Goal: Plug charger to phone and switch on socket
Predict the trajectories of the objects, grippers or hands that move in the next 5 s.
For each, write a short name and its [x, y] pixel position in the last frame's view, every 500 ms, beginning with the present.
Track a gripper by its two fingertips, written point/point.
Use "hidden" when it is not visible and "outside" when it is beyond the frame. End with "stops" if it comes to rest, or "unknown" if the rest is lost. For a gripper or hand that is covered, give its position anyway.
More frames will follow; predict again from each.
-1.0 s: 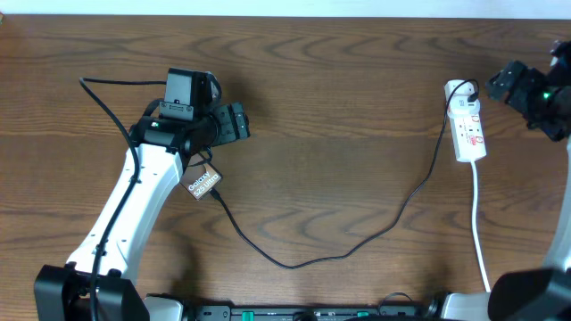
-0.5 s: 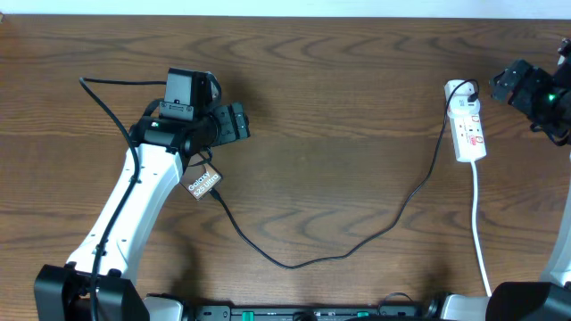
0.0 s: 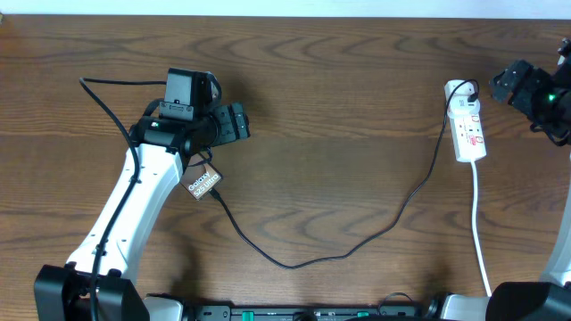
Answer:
robot's left gripper: [210, 129]/[247, 120] [209, 131]/[247, 124] [183, 159]/[221, 159] [154, 176]/[195, 172] [144, 185]/[186, 180] stops
robot's right gripper: [494, 80]/[536, 106] [494, 80]/[536, 106] [493, 80]/[535, 106] [493, 80]/[535, 106] [493, 81]/[535, 107] [493, 81]/[535, 107] [493, 81]/[535, 107] [493, 81]/[535, 107] [467, 61]/[515, 75] [415, 132]/[465, 126] [409, 175]/[456, 172]

